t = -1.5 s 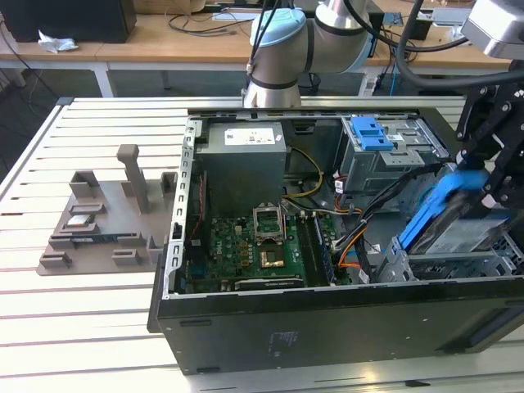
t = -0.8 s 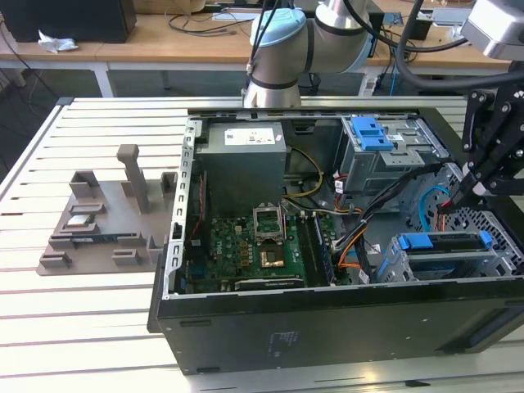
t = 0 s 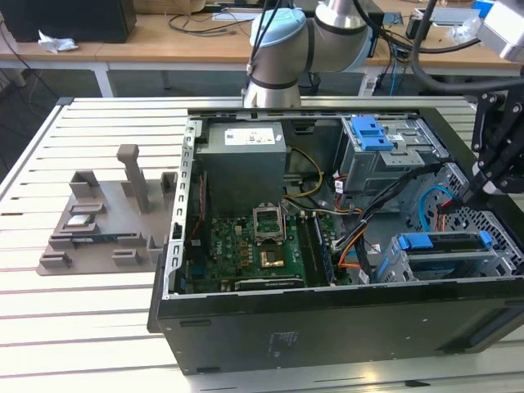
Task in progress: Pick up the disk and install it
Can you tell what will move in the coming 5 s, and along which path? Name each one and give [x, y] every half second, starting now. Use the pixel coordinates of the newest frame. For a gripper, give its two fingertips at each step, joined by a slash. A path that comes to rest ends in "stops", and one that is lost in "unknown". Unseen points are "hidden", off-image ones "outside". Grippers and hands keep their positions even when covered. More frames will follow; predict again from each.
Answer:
black two-finger gripper: [449, 204]/[452, 209] [455, 203]/[458, 208] [461, 202]/[465, 206] [466, 199]/[471, 206] [468, 193]/[477, 206] [470, 186]/[482, 207] [468, 185]/[481, 207] [466, 185]/[479, 207] [464, 185]/[476, 207] [462, 184]/[474, 207] [460, 186]/[471, 207]

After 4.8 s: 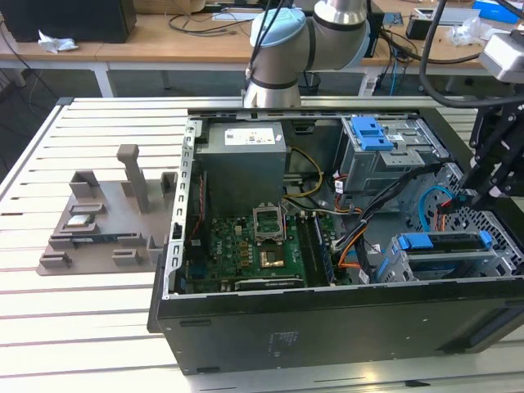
black two-finger gripper: [461, 184]/[472, 207] [460, 188]/[469, 207] [458, 192]/[466, 206] [457, 195]/[463, 206] [455, 199]/[459, 205] [456, 204]/[460, 210] [457, 208]/[462, 214] [458, 213]/[463, 219] [458, 219]/[462, 225] [457, 226]/[461, 232] [455, 229]/[459, 235]

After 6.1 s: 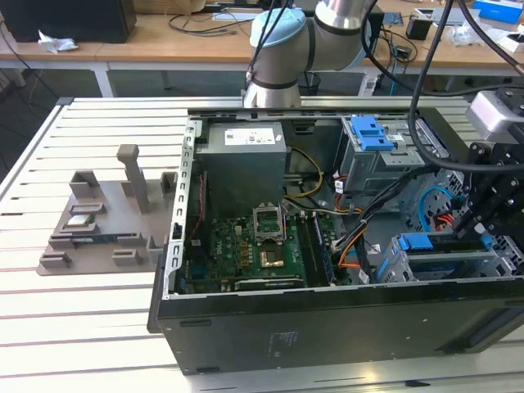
black two-finger gripper: [454, 233]/[458, 238] [456, 227]/[462, 235] [458, 221]/[465, 233] [460, 215]/[469, 230] [463, 209]/[473, 227] [465, 205]/[475, 221] [468, 204]/[474, 213] [472, 201]/[476, 207] [476, 196]/[480, 202] [480, 190]/[485, 197] [485, 184]/[490, 191]

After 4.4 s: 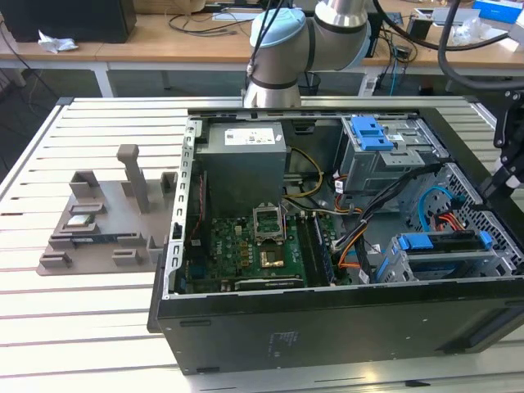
black two-finger gripper: [479, 192]/[484, 198] [484, 185]/[489, 192] [488, 180]/[492, 187] [491, 176]/[496, 183] [494, 172]/[499, 179] [494, 171]/[500, 179] [493, 169]/[502, 181] [489, 165]/[504, 185] [485, 163]/[505, 190] [483, 165]/[503, 192] [482, 167]/[501, 194]

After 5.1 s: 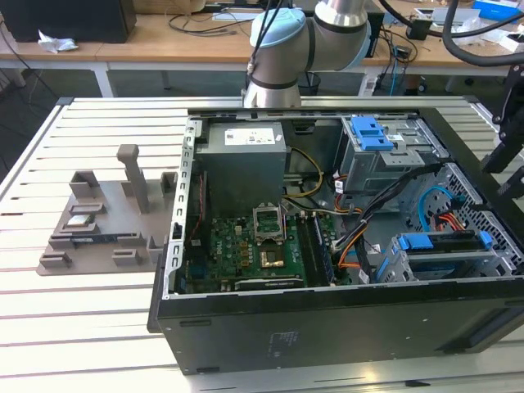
black two-finger gripper: [481, 167]/[500, 195] [476, 172]/[493, 200] [465, 177]/[482, 204] [452, 180]/[468, 207] [450, 186]/[463, 208] [449, 193]/[458, 208] [447, 199]/[453, 208] [445, 204]/[449, 209] [446, 207]/[449, 212] stops

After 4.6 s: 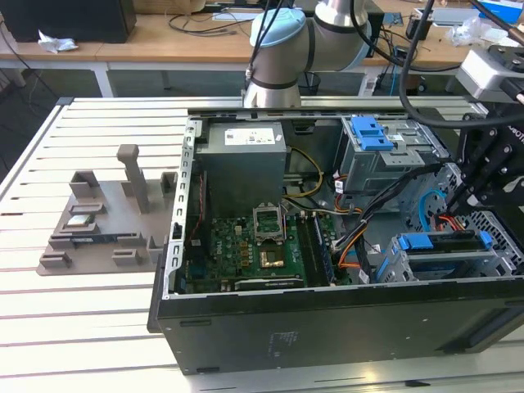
black two-finger gripper: [446, 210]/[449, 214] [446, 211]/[450, 216] [447, 213]/[450, 218] [447, 214]/[450, 219] [447, 216]/[450, 221] [447, 217]/[450, 222] [447, 221]/[450, 226] [446, 226]/[449, 230] [444, 229]/[447, 234] stops

